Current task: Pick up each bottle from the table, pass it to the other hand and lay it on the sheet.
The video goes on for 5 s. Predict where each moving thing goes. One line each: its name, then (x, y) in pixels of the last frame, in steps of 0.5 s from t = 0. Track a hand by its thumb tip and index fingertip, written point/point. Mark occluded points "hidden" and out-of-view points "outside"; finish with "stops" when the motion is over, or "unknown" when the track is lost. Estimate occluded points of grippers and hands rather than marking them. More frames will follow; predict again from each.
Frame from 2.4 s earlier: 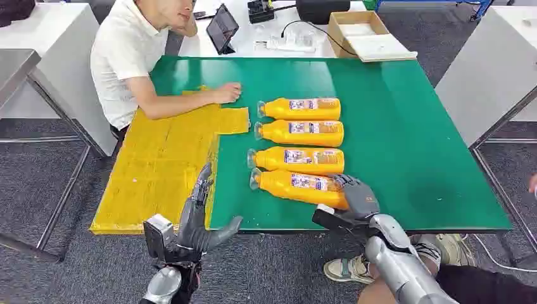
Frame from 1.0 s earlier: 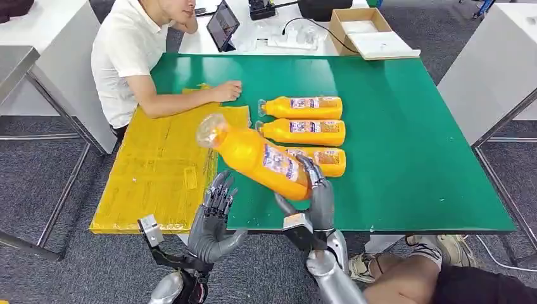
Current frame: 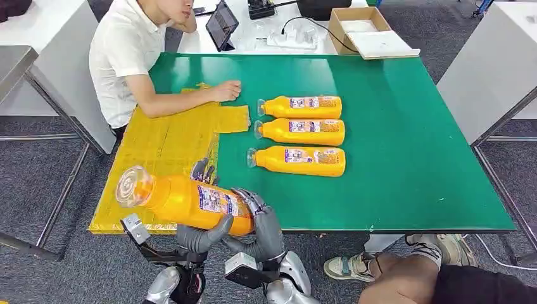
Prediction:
orange detergent bottle: (190, 203) (192, 192) (192, 187) (191, 185) (195, 176) (195, 173) (195, 172) (196, 176) (195, 174) (195, 178) (196, 179)
orange detergent bottle: (299, 160) (299, 160) (299, 160) (299, 160) (299, 160) (299, 160) (299, 160) (299, 160) (300, 161) (309, 164) (319, 184)
left robot hand: (231, 218)/(206, 159) (227, 211)/(205, 163) (221, 209)/(200, 168) (216, 209)/(190, 171) (216, 199)/(180, 168) (207, 190)/(187, 158) (202, 185)/(197, 152) (204, 187)/(206, 155) (207, 186)/(207, 153) (208, 193)/(207, 161) (210, 197)/(208, 165)
right robot hand: (223, 238)/(232, 189) (215, 245)/(235, 186) (226, 249)/(247, 189) (257, 250)/(273, 197) (278, 251)/(298, 197) (285, 252)/(309, 197) (288, 250)/(314, 194) (288, 242)/(312, 185) (294, 239)/(318, 184) (319, 234)/(340, 186) (358, 224)/(385, 180)
human hand (white-shirted person's right) on the left: (235, 81)/(241, 86) (235, 81)/(241, 86) (235, 81)/(241, 86) (235, 81)/(241, 86) (236, 81)/(242, 86) (236, 81)/(242, 86) (235, 81)/(241, 86) (237, 82)/(243, 86) (240, 92)/(246, 98) (265, 141)/(272, 153) (276, 171)/(284, 186)
human hand (white-shirted person's left) on the right: outside outside outside outside outside outside (132, 70)/(135, 84) (136, 82)/(137, 92) (137, 84)/(138, 95) (130, 94)/(133, 107) (130, 97)/(133, 108)
human hand (holding remote) on the right: outside outside outside outside outside outside (461, 271)/(453, 285) (476, 278)/(442, 286) (495, 278)/(463, 286) (506, 266)/(493, 282) outside

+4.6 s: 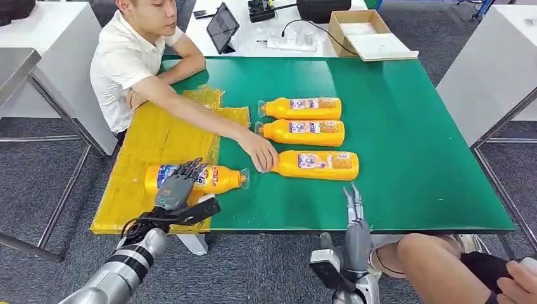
orange detergent bottle: (195, 179) (196, 179) (200, 181) (198, 174) (196, 139) (193, 104) (192, 90) stops
orange detergent bottle: (310, 165) (319, 184) (319, 185) (316, 188) (315, 188) (314, 189) (314, 188) (313, 186) (312, 185) (309, 175) (302, 171)
left robot hand: (208, 195)/(207, 163) (211, 198)/(209, 165) (217, 205)/(212, 162) (232, 200)/(204, 143) (231, 198)/(198, 138) (231, 196)/(193, 133) (234, 195)/(194, 129) (238, 193)/(201, 126) (240, 192)/(202, 126) (243, 191)/(206, 123) (238, 189)/(202, 126)
right robot hand: (324, 233)/(345, 186) (358, 225)/(385, 180) (355, 228)/(384, 181) (349, 233)/(377, 184) (343, 224)/(368, 178) (338, 215)/(359, 173) (332, 209)/(347, 166) (327, 204)/(335, 160) (326, 203)/(333, 159) (327, 187)/(333, 162) (322, 187)/(328, 159)
human hand (white-shirted person's right) on the left: (270, 151)/(277, 164) (276, 171)/(284, 186) (274, 171)/(281, 187) (268, 166)/(275, 180) (255, 137)/(263, 147) (242, 108)/(250, 113) (239, 101)/(246, 104) (242, 107)/(248, 113) stops
human hand (holding remote) on the right: (508, 264)/(498, 281) outside outside outside outside (514, 170)/(498, 155) (510, 178)/(495, 161) (502, 190)/(491, 172) (508, 185)/(498, 170) (508, 181)/(494, 170) (527, 166)/(518, 154)

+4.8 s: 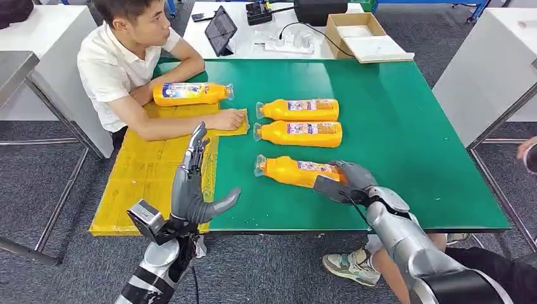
orange detergent bottle: (306, 174) (296, 166) (289, 158) (266, 164) (224, 186) (217, 188) (221, 180) (209, 173) (202, 172) (200, 174) (201, 177)
left robot hand: (239, 190)/(203, 123) (236, 187)/(200, 130) (237, 192)/(204, 139) (242, 206)/(215, 146) (242, 209)/(219, 143) (242, 204)/(223, 144) (243, 197)/(225, 152) (228, 188)/(200, 151) (216, 186)/(203, 152) (211, 187)/(218, 154) (212, 189)/(221, 157)
right robot hand: (326, 187)/(331, 162) (317, 187)/(323, 155) (308, 185)/(321, 148) (284, 192)/(300, 152) (250, 210)/(253, 166) (234, 219)/(239, 168) (241, 226)/(255, 168) (276, 233)/(287, 176) (305, 233)/(320, 175) (322, 229)/(342, 170) (326, 226)/(347, 169)
human hand (holding remote) on the right: (527, 166)/(518, 154) outside outside outside outside outside outside outside outside (530, 284)/(496, 288) outside

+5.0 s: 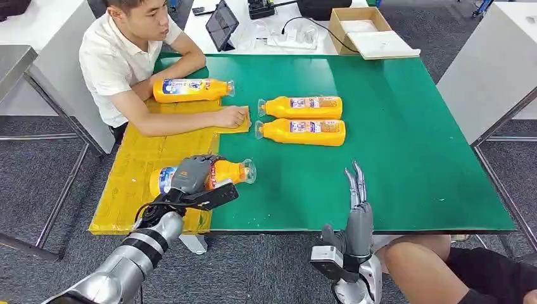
orange detergent bottle: (201, 177) (192, 179) (192, 182) (193, 182) (193, 182) (193, 182) (192, 141) (195, 112) stops
orange detergent bottle: (302, 132) (302, 132) (302, 132) (303, 133) (309, 155) (315, 182) (316, 187) (315, 186) stops
left robot hand: (212, 189)/(221, 157) (214, 192)/(216, 159) (233, 215)/(236, 166) (242, 208)/(233, 150) (225, 192)/(192, 135) (204, 176)/(144, 123) (207, 175)/(146, 121) (212, 176)/(153, 122) (213, 174)/(156, 120) (219, 174)/(168, 121) (225, 175)/(181, 122)
right robot hand: (326, 226)/(347, 169) (332, 222)/(353, 167) (346, 216)/(369, 167) (348, 216)/(371, 169) (342, 215)/(366, 170) (335, 214)/(360, 171) (330, 219)/(346, 176) (330, 217)/(343, 175) (328, 215)/(334, 174) (326, 212)/(326, 172) (325, 208)/(321, 168)
human hand (white-shirted person's right) on the left: (242, 107)/(248, 113) (242, 107)/(248, 113) (242, 107)/(248, 113) (258, 117)/(264, 127) (259, 136)/(264, 150) (256, 156)/(260, 174) (231, 133)/(235, 146) (230, 102)/(236, 114) (234, 126)/(240, 133) (235, 134)/(240, 139) (235, 135)/(241, 140)
human hand (white-shirted person's left) on the right: (132, 88)/(135, 101) (132, 88)/(135, 101) (132, 88)/(135, 101) (135, 86)/(137, 99) (136, 86)/(138, 99) (136, 86)/(138, 99) (131, 88)/(132, 102) (129, 90)/(132, 103) (129, 93)/(132, 106) (138, 63)/(143, 67) (150, 32)/(155, 25)
human hand (holding remote) on the right: outside outside outside outside outside (531, 175)/(518, 161) (528, 180)/(509, 163) (521, 182)/(502, 164) (516, 191)/(496, 173) (502, 190)/(484, 172) (489, 186)/(474, 169)

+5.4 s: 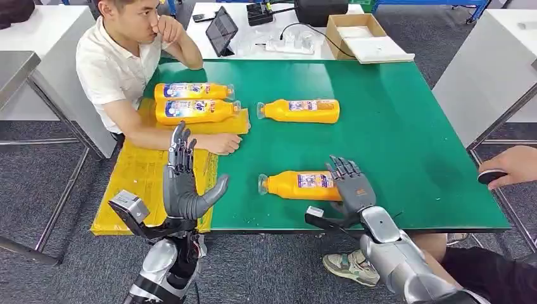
orange detergent bottle: (311, 186) (316, 182) (317, 177) (310, 168) (303, 159) (292, 153) (268, 164) (244, 174) (230, 177) (226, 175) (215, 167)
left robot hand: (227, 175)/(183, 123) (226, 175)/(182, 121) (227, 177)/(185, 122) (236, 187)/(198, 132) (245, 197)/(211, 142) (253, 205)/(222, 150) (255, 203)/(226, 147) (257, 200)/(230, 145) (256, 195)/(237, 149) (251, 191)/(230, 154) (240, 182)/(201, 159)
right robot hand: (331, 203)/(326, 163) (334, 199)/(333, 165) (335, 195)/(338, 166) (323, 190)/(333, 158) (311, 185)/(327, 150) (298, 184)/(318, 146) (280, 195)/(294, 154) (263, 206)/(270, 162) (246, 214)/(255, 163) (235, 220)/(250, 164) (244, 226)/(247, 177)
human hand (white-shirted person's left) on the right: (154, 29)/(159, 18) (159, 30)/(164, 18) (163, 31)/(168, 17) (164, 30)/(167, 16) (165, 29)/(167, 14) (164, 32)/(165, 19) (153, 52)/(154, 49) (142, 71)/(143, 79) (138, 82)/(138, 97) stops
human hand (holding remote) on the right: (488, 186)/(479, 170) (503, 171)/(491, 158) (514, 159)/(501, 149) outside outside outside outside outside outside outside outside

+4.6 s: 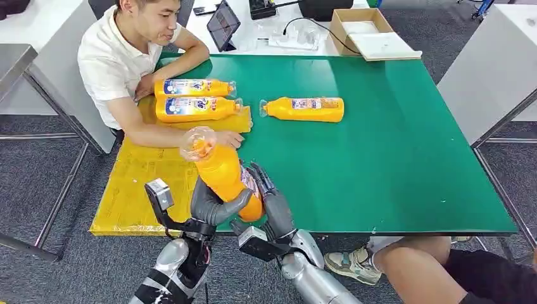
orange detergent bottle: (225, 175) (213, 165) (204, 164) (195, 168) (188, 176) (195, 175) stops
orange detergent bottle: (302, 107) (302, 107) (302, 107) (302, 107) (302, 107) (302, 107) (302, 107) (304, 108) (307, 136) (311, 181) (311, 181)
left robot hand: (250, 191)/(228, 155) (237, 180)/(195, 160) (218, 182)/(205, 146) (206, 185)/(206, 147) (201, 189)/(201, 157) (210, 194)/(208, 152) (221, 197)/(218, 149) (222, 179)/(193, 131) (214, 172)/(165, 120) (206, 179)/(151, 123) (215, 177)/(165, 123)
right robot hand: (232, 222)/(249, 165) (247, 227)/(247, 181) (274, 229)/(278, 179) (290, 229)/(297, 179) (299, 229)/(308, 179) (305, 226)/(315, 180) (308, 225)/(318, 182) (308, 226)/(321, 184) (316, 218)/(330, 176) (329, 204)/(344, 161) (332, 207)/(343, 165)
human hand (white-shirted person's right) on the left: (238, 134)/(244, 139) (237, 133)/(243, 138) (238, 133)/(244, 138) (239, 133)/(244, 139) (240, 133)/(245, 139) (241, 133)/(246, 139) (242, 133)/(247, 139) (256, 114)/(261, 121) (268, 124)/(272, 136) (273, 164)/(274, 179) (231, 160)/(240, 175)
human hand (holding remote) on the right: outside outside (492, 266)/(464, 275) (486, 267)/(456, 277) (478, 268)/(444, 279) (512, 264)/(488, 273) outside outside outside (534, 161)/(522, 146) (514, 178)/(494, 163)

